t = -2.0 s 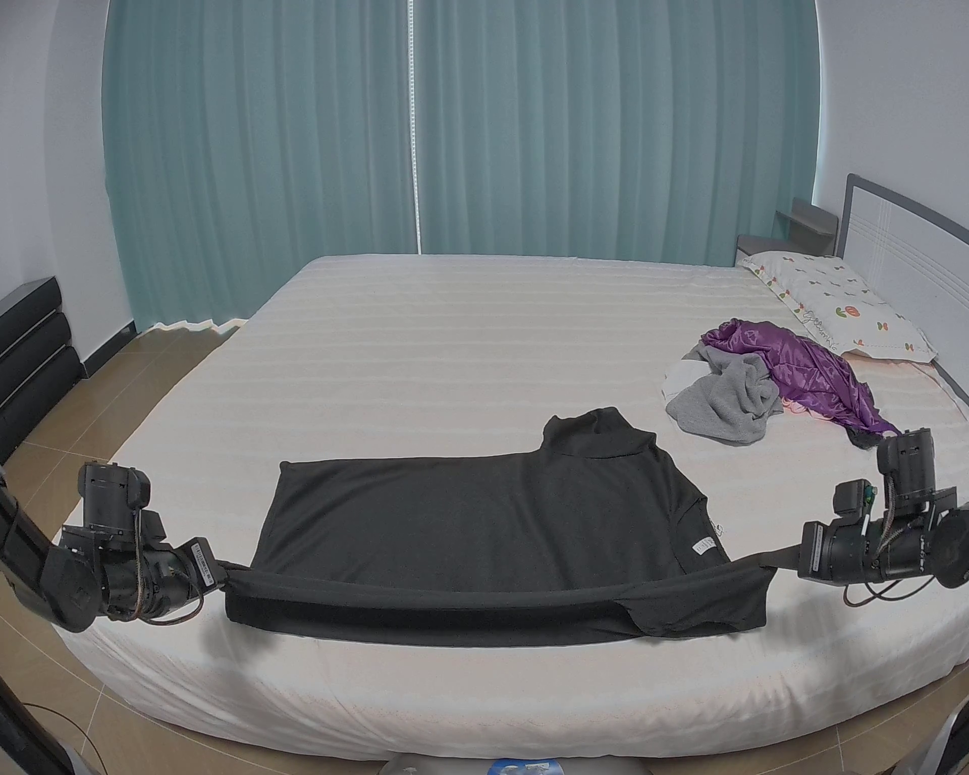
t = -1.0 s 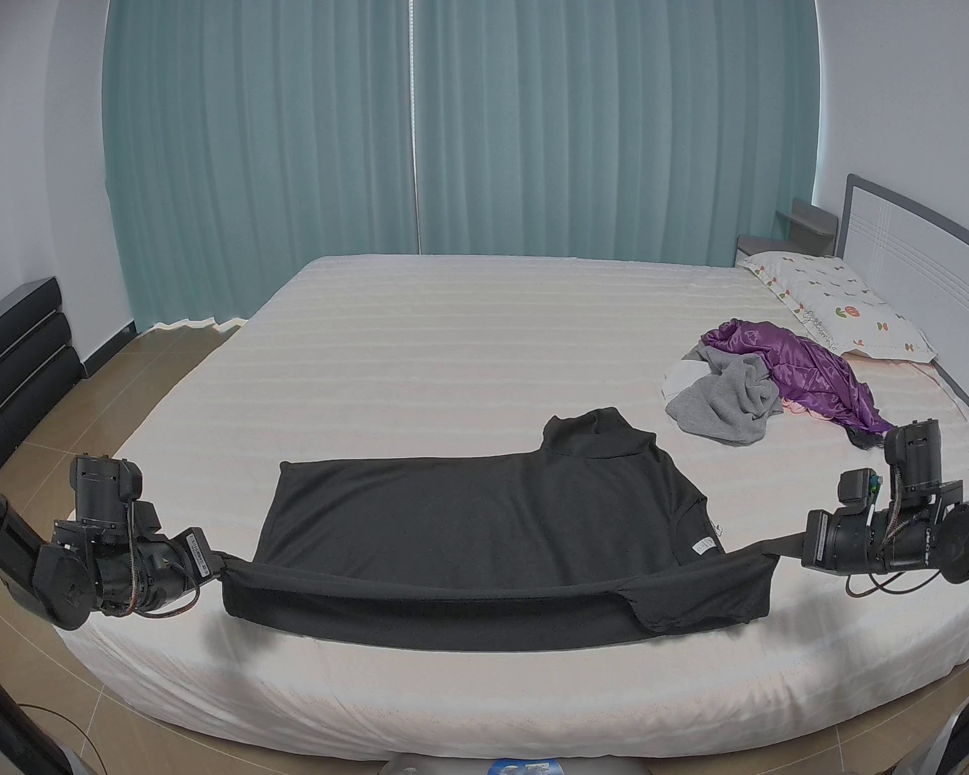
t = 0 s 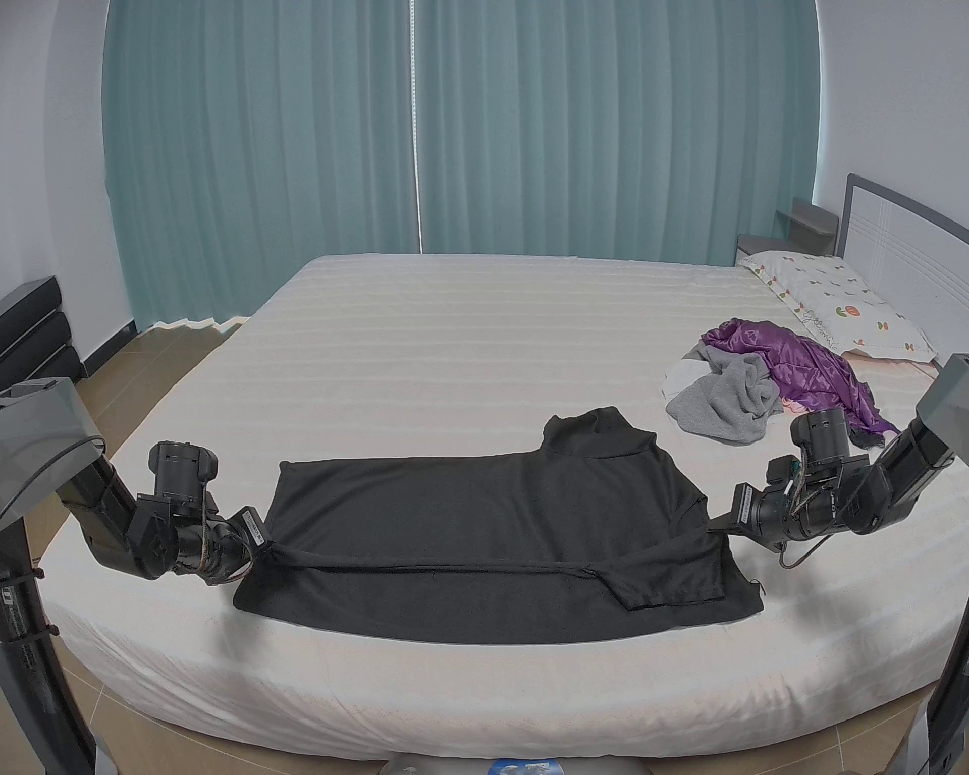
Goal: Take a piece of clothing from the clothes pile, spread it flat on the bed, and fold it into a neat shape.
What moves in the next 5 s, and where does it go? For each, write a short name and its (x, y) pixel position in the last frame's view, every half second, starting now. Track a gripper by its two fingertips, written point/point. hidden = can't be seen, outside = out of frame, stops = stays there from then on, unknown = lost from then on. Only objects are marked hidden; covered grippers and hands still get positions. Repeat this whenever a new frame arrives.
black T-shirt: (503, 542) (503, 542) (503, 539) (503, 526) (502, 523) (501, 520) (501, 519) (501, 518) (503, 519) (499, 533) (498, 548)
robot's left gripper: (263, 547)/(266, 545) (249, 559)/(293, 520) (231, 576)/(276, 531) (235, 608)/(276, 558) (252, 589)/(293, 541) (273, 564)/(275, 560) (271, 560)/(273, 556) (270, 561)/(272, 557) (260, 563)/(263, 560) (252, 588)/(255, 585) (250, 616)/(253, 613)
robot's right gripper: (711, 528)/(713, 529) (683, 516)/(727, 542) (704, 535)/(742, 567) (717, 565)/(744, 607) (710, 561)/(735, 606) (689, 575)/(718, 619) (671, 553)/(702, 597) (692, 559)/(694, 562) (703, 557)/(705, 560) (715, 577)/(717, 580) (715, 606)/(717, 609)

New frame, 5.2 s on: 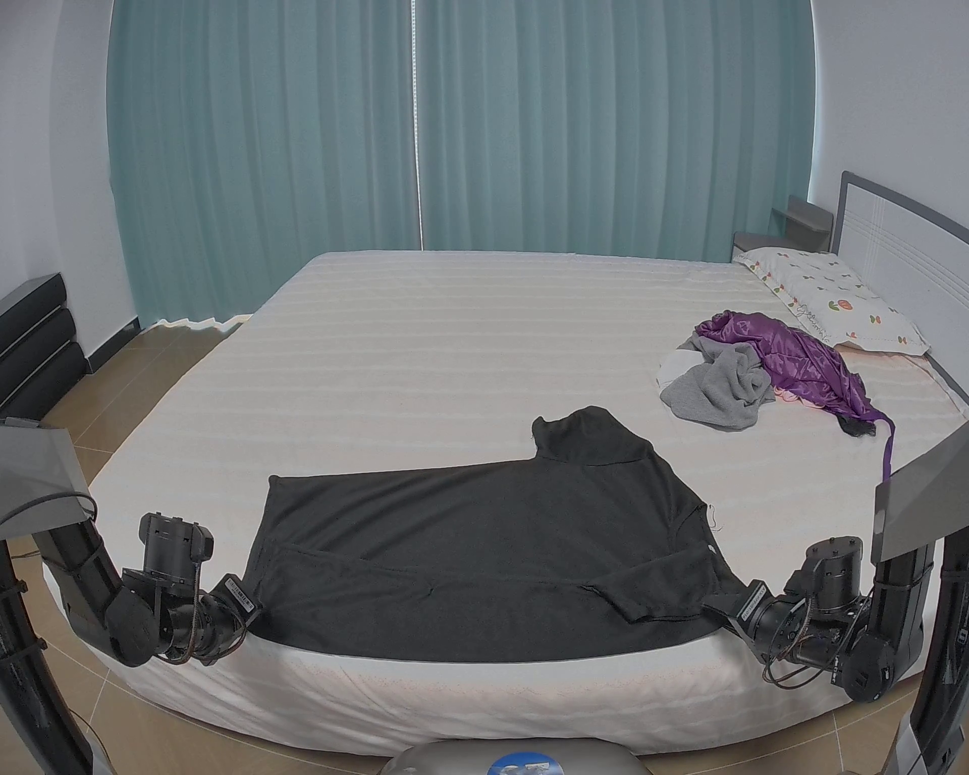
robot's left gripper: (244, 625)/(260, 607) (208, 598)/(248, 548) (229, 541)/(279, 505) (262, 544)/(315, 520) (290, 540)/(293, 538) (272, 541)/(275, 539) (269, 543)/(273, 542) (269, 543)/(272, 541) (266, 544)/(270, 542) (253, 546)/(256, 544) (234, 563)/(238, 561)
robot's right gripper: (709, 603)/(721, 619) (741, 554)/(772, 594) (757, 543)/(784, 585) (753, 550)/(780, 591) (749, 557)/(776, 597) (720, 549)/(751, 583) (681, 531)/(719, 553) (671, 531)/(711, 545) (700, 544)/(702, 544) (715, 541)/(717, 542) (735, 550)/(737, 550)

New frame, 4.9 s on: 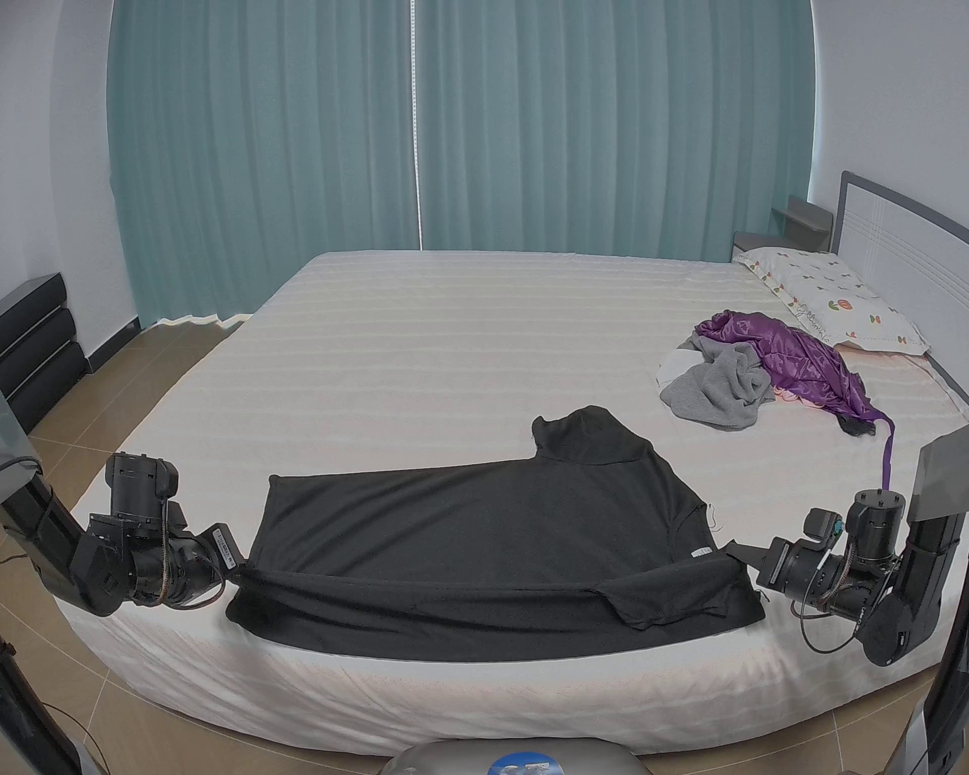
black T-shirt: (500, 554) (501, 554) (501, 556) (501, 557) (500, 557) (498, 557) (496, 557) (495, 557) (494, 557) (494, 572) (494, 575)
robot's left gripper: (238, 562)/(241, 560) (224, 563)/(227, 561) (222, 582)/(225, 580) (221, 581)/(224, 579) (240, 568)/(243, 566) (255, 572)/(258, 571) (262, 579)/(269, 575) (234, 581)/(282, 545) (229, 543)/(267, 491) (234, 531)/(271, 477) (254, 489)/(291, 442)
robot's right gripper: (731, 548)/(733, 548) (753, 541)/(755, 542) (762, 547)/(764, 548) (760, 548)/(762, 549) (739, 540)/(741, 541) (720, 534)/(722, 535) (707, 541)/(709, 542) (701, 528)/(734, 551) (725, 531)/(746, 571) (724, 546)/(745, 586) (722, 547)/(741, 590)

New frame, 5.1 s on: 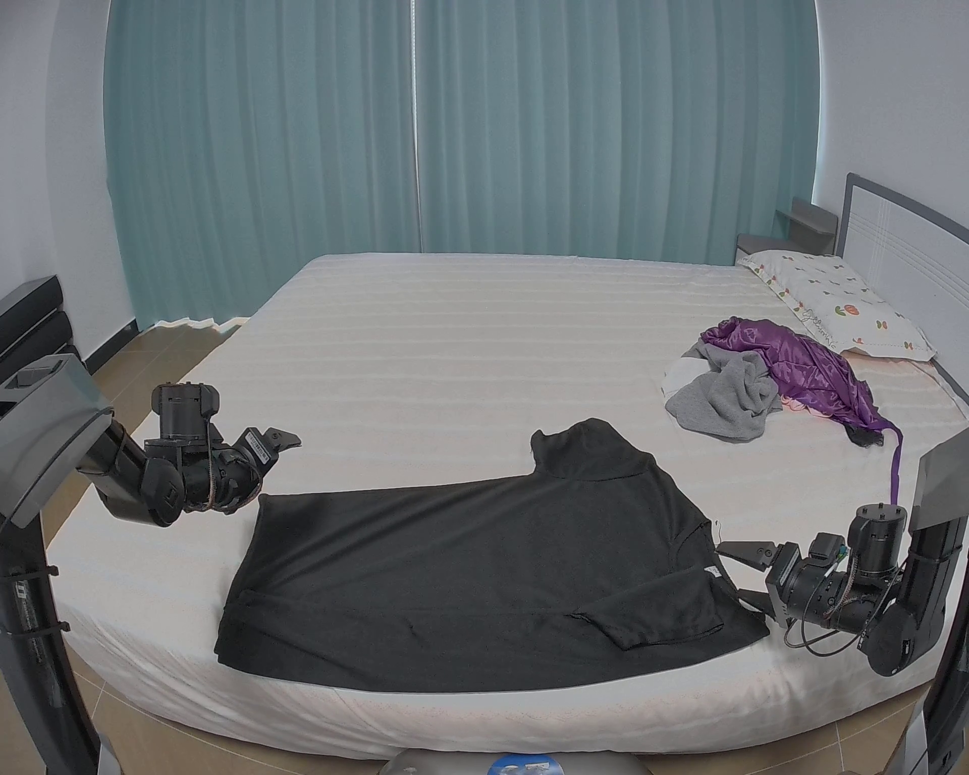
robot's left gripper: (257, 485)/(295, 441) (247, 496)/(282, 453) (249, 503)/(283, 461) (257, 504)/(291, 463) (269, 484)/(271, 482) (261, 462)/(264, 459) (257, 453)/(258, 450) (257, 457)/(258, 454) stops
robot's right gripper: (721, 548)/(741, 592) (715, 561)/(735, 606) (713, 563)/(733, 608) (711, 564)/(731, 609) (713, 560)/(732, 605) (714, 553)/(733, 598) (712, 501)/(734, 545) (665, 454)/(700, 486) (632, 425)/(674, 450) (640, 447)/(651, 453) (651, 440)/(653, 441)

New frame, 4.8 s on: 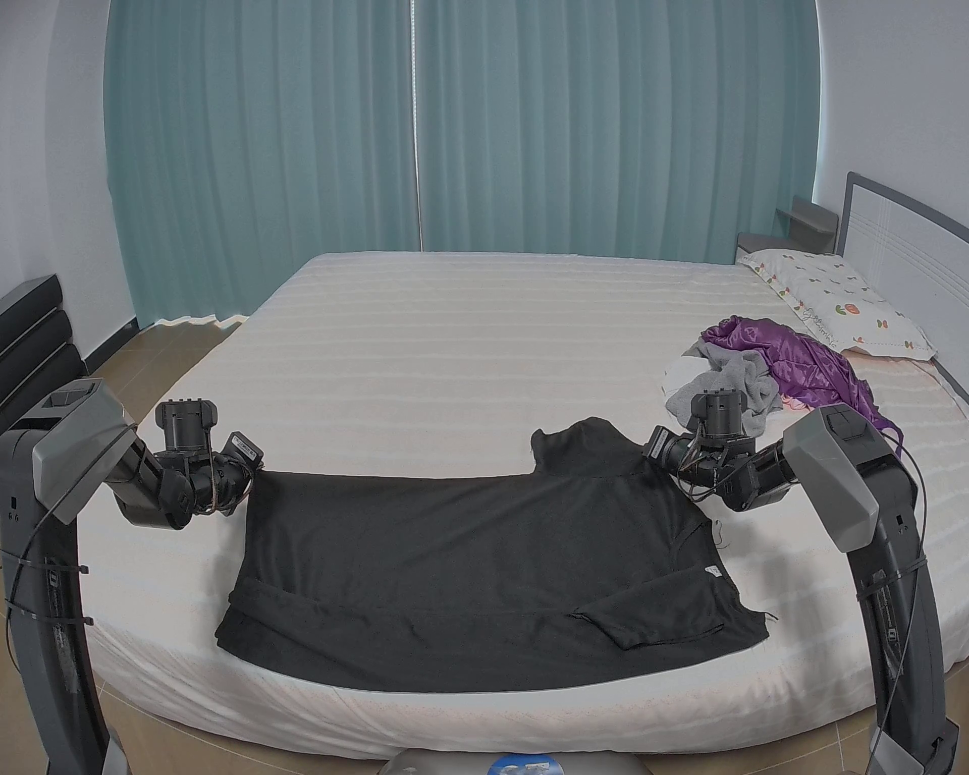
black T-shirt: (486, 569) (488, 563) (484, 557) (484, 561) (484, 565) (484, 580) (489, 595) stops
robot's left gripper: (257, 466)/(259, 463) (255, 459)/(257, 456) (245, 448)/(247, 445) (242, 445)/(244, 442) (242, 458)/(244, 454) (238, 479)/(240, 476) (234, 512)/(237, 509) (236, 560)/(239, 557) (214, 570)/(257, 532) (225, 535)/(264, 492) (252, 525)/(254, 523)
robot's right gripper: (648, 449)/(650, 450) (662, 425)/(664, 426) (678, 424)/(680, 426) (688, 426)/(689, 428) (689, 440)/(691, 442) (700, 466)/(702, 468) (709, 498)/(711, 500) (710, 539)/(712, 540) (688, 513)/(725, 541) (686, 479)/(712, 523) (686, 487)/(711, 531)

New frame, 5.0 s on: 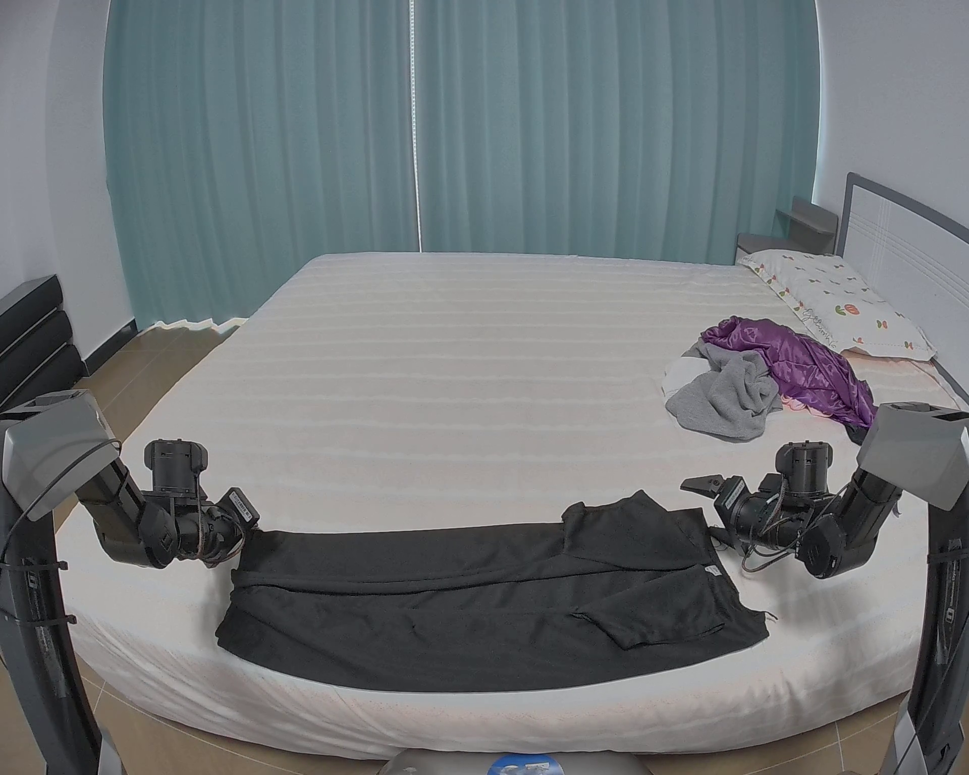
robot's left gripper: (252, 525)/(254, 523) (246, 515)/(248, 513) (248, 519)/(250, 517) (249, 520)/(251, 518) (236, 536)/(266, 498) (230, 538)/(258, 489) stops
robot's right gripper: (686, 487)/(711, 531) (683, 481)/(709, 524) (694, 513)/(696, 516) (704, 505)/(705, 507) (694, 489)/(715, 516) (689, 465)/(718, 503) (652, 502)/(690, 529) (642, 508)/(683, 529) (638, 513)/(679, 531) (670, 531)/(673, 532) (682, 539)/(684, 540)

